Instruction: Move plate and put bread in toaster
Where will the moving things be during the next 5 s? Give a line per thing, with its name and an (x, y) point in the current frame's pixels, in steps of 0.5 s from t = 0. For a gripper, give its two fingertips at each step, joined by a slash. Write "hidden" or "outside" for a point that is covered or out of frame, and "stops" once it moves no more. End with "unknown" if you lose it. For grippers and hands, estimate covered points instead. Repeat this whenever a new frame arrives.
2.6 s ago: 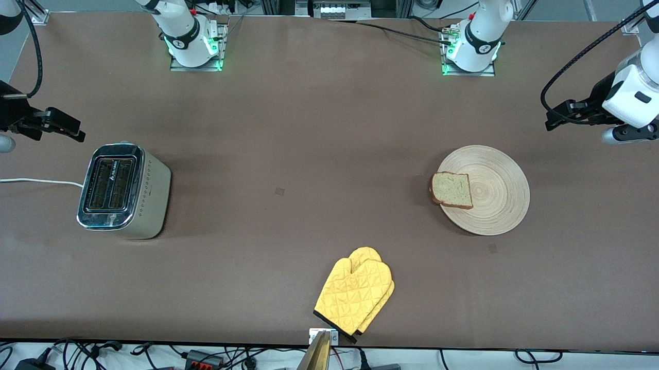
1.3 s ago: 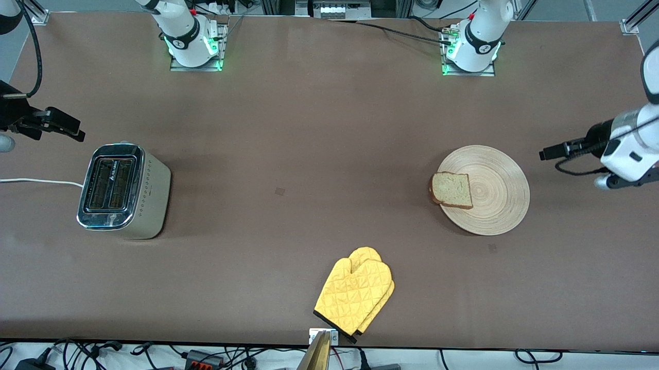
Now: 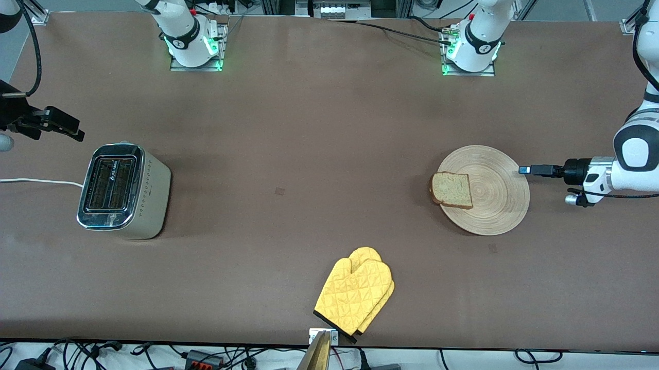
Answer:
round wooden plate: (483, 190) (483, 190) (482, 190) (479, 191) (472, 192) (457, 193) (428, 193) (383, 189) (350, 187) (329, 188) (314, 188)
slice of bread: (451, 190) (451, 190) (450, 190) (446, 190) (437, 192) (422, 193) (392, 191) (348, 186) (314, 184) (294, 186) (280, 186)
robot's left gripper: (519, 170)/(533, 172) (513, 171)/(524, 173) (511, 172)/(518, 174) (511, 174)/(513, 174) (509, 176)/(510, 176) (497, 175)/(497, 176) (472, 176)/(472, 176) (423, 172)/(424, 173) (384, 174)/(384, 174) (359, 172)/(360, 173) (354, 173)/(355, 174)

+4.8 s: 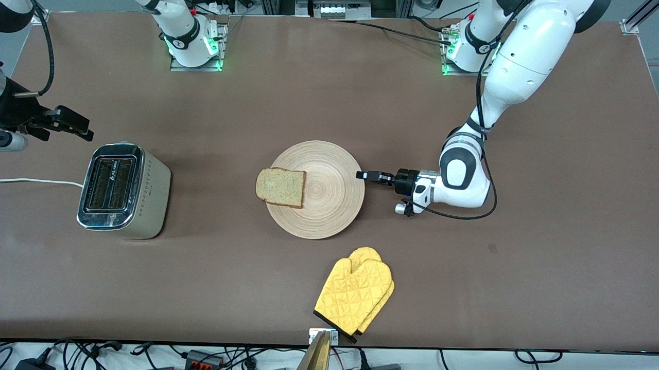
robot's left gripper: (356, 174)/(357, 175) (350, 172)/(351, 173) (348, 171)/(349, 172) (355, 177)/(360, 179) (414, 184)/(418, 187) (481, 187)/(487, 192) (524, 180)/(537, 186) (546, 169)/(568, 176) (565, 146)/(603, 157) (570, 147)/(613, 148) (563, 139)/(600, 138)
robot's right gripper: (50, 137)/(89, 138) (50, 137)/(90, 138) (74, 147)/(113, 145) (118, 162)/(154, 158) (162, 168)/(194, 165) (207, 172)/(236, 172) (227, 168)/(252, 172) (244, 167)/(267, 172) (249, 168)/(270, 175) (254, 169)/(273, 175) (262, 171)/(271, 174)

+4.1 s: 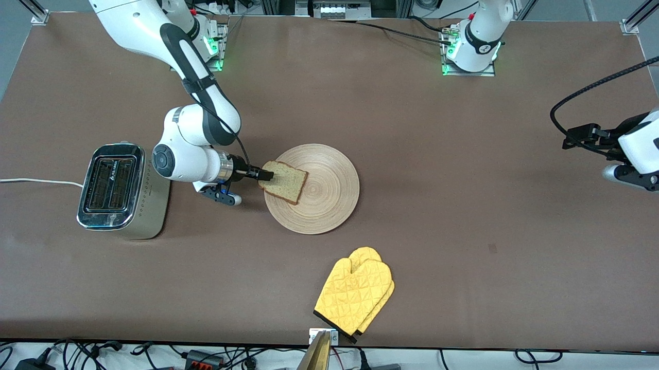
slice of bread: (283, 182) (285, 183) (286, 184) (287, 185) (231, 182) (172, 179) (122, 174) (95, 173) (100, 175) (103, 178) (106, 182)
robot's left gripper: (565, 145)/(605, 156) (568, 147)/(611, 148) (563, 139)/(600, 138) (562, 139)/(599, 138) (560, 138)/(598, 137) (562, 136)/(600, 135) (562, 136)/(600, 135) (557, 133)/(597, 133) stops
robot's right gripper: (250, 168)/(270, 175) (256, 169)/(273, 175) (262, 172)/(270, 174) (267, 175)/(269, 175) (232, 175)/(234, 176) (152, 169)/(155, 169) (85, 162)/(89, 163) (68, 162)/(72, 163) (75, 165)/(79, 165) (77, 168)/(81, 169) (77, 174)/(81, 174)

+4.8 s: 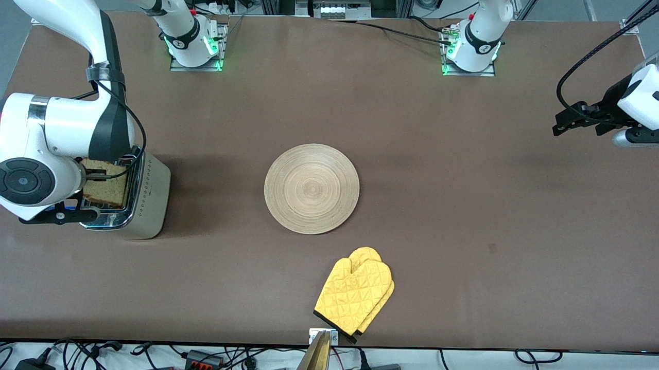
slice of bread: (105, 182) (108, 182) (111, 183) (114, 183) (116, 183) stops
robot's right gripper: (77, 173)/(81, 173) (78, 174)/(81, 174) (89, 174)/(93, 174) (96, 177)/(111, 178) (67, 178)/(109, 181) (51, 174)/(93, 178) (46, 178)/(87, 182) (22, 177)/(61, 182) (26, 172)/(67, 175) (40, 145)/(79, 148) (39, 132)/(78, 135)

